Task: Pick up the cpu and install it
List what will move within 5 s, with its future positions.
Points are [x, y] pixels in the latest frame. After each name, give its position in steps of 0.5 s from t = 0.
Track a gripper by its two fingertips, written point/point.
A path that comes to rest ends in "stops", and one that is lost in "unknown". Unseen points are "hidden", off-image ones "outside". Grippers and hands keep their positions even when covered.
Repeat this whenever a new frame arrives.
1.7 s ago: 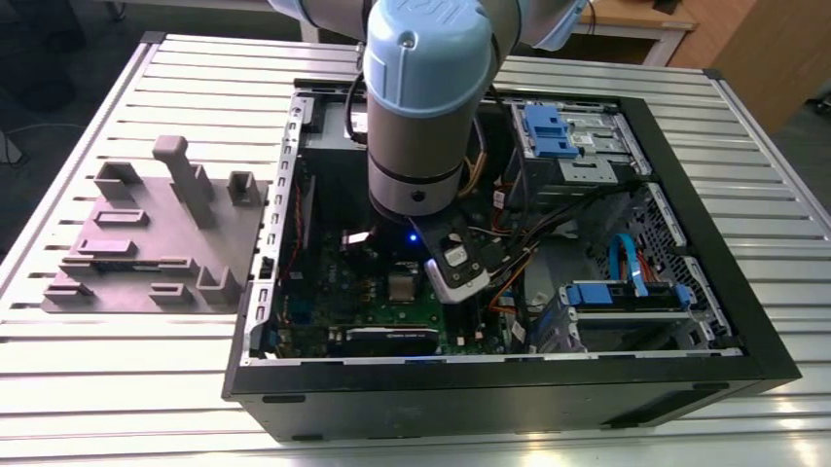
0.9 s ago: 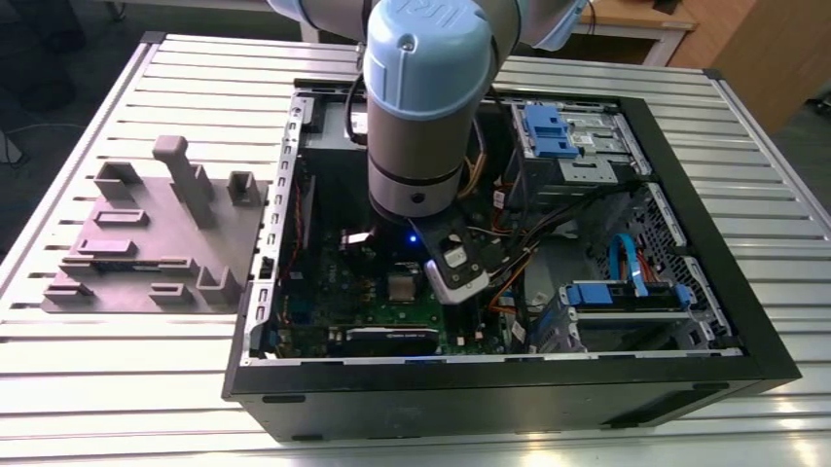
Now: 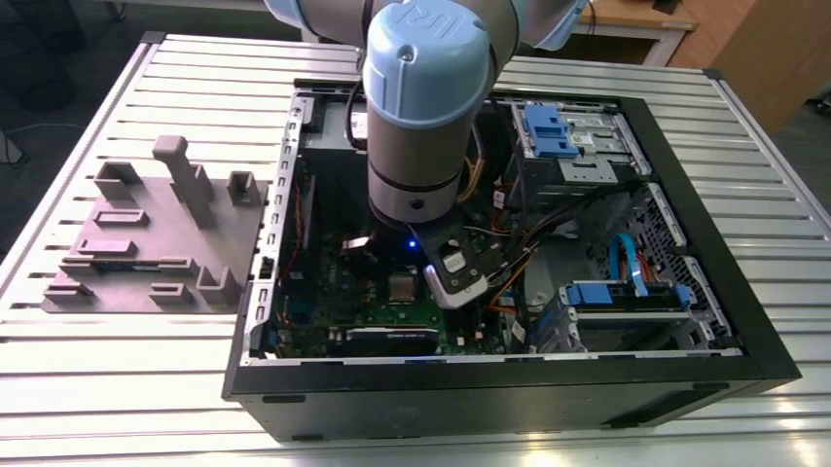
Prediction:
gripper: [423, 295]/[394, 296] [423, 297]/[394, 298] [423, 297]/[394, 298] [427, 296]/[391, 298] [426, 296]/[391, 297] [426, 294]/[390, 295] [425, 292]/[390, 293] [415, 291]/[398, 291] [406, 289]/[404, 289] stops

